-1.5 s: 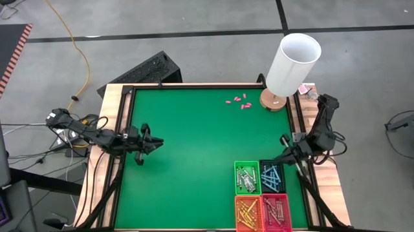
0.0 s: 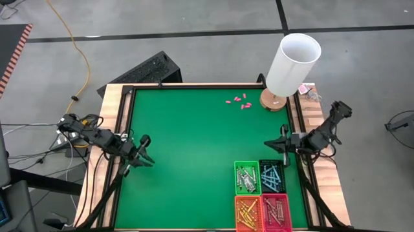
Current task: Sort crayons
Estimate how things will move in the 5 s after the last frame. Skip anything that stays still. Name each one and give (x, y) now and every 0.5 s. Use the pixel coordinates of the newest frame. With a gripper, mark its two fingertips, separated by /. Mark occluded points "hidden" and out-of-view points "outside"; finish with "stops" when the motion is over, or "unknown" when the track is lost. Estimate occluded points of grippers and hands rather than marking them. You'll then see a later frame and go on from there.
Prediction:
robot's left gripper: (154, 163)/(152, 166) (154, 165)/(152, 167) (158, 157)/(156, 159) stops
robot's right gripper: (265, 143)/(265, 143) (263, 134)/(263, 134) (261, 134)/(261, 134) (261, 130)/(261, 130) stops

